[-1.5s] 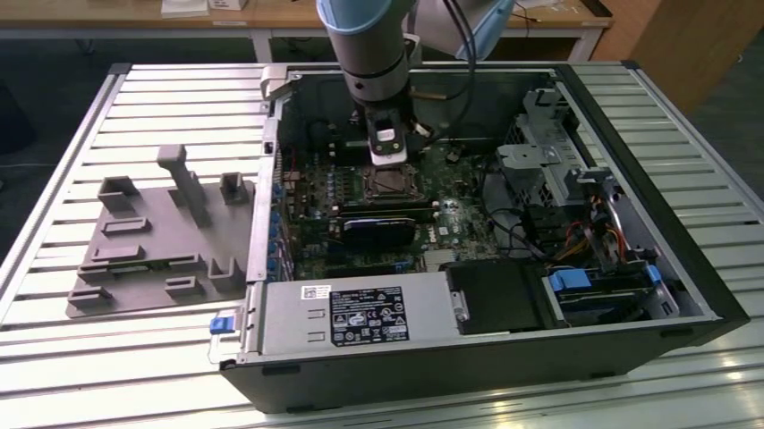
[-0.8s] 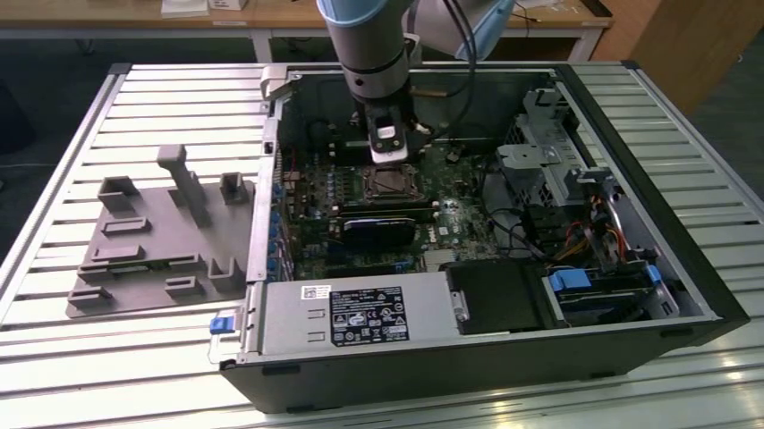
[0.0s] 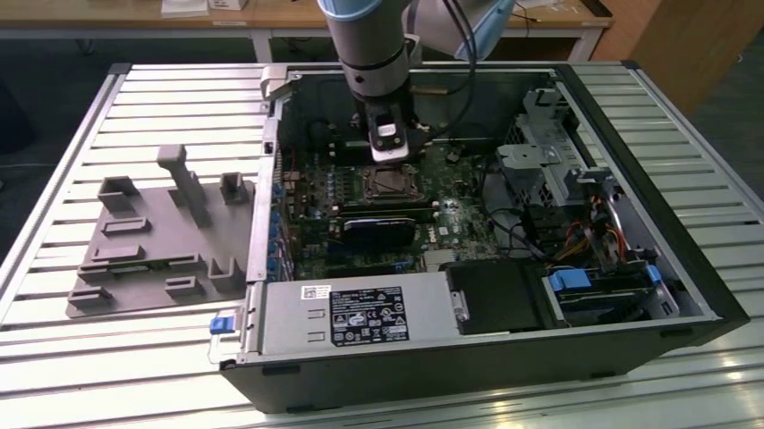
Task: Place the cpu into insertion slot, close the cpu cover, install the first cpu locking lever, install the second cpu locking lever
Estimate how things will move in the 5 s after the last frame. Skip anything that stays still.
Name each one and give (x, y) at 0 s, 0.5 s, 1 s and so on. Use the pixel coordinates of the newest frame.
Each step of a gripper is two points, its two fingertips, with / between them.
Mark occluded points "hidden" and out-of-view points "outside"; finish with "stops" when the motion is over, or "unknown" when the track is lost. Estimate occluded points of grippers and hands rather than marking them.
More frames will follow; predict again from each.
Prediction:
gripper: (399, 167)/(399, 167) (399, 168)/(399, 168) (398, 170)/(398, 170) (394, 176)/(394, 176) stops

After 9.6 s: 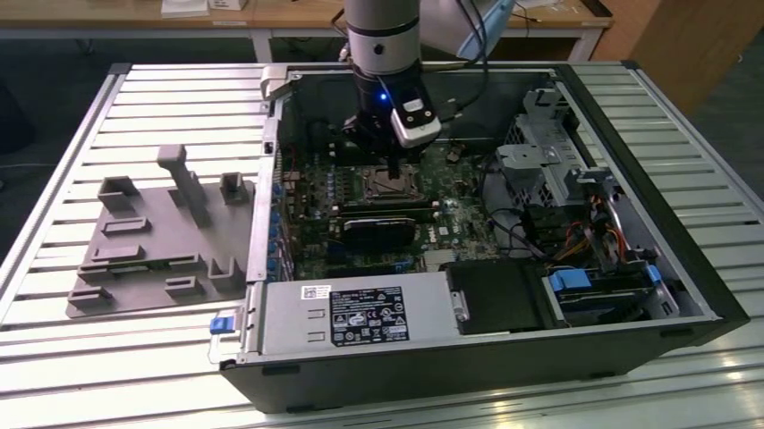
gripper: (395, 180)/(395, 180) (396, 182)/(396, 182) (396, 184)/(396, 184) (396, 186)/(396, 186) (397, 188)/(397, 188) (397, 190)/(397, 190) (396, 190)/(396, 190) (395, 191)/(395, 191) (391, 192)/(391, 192) stops

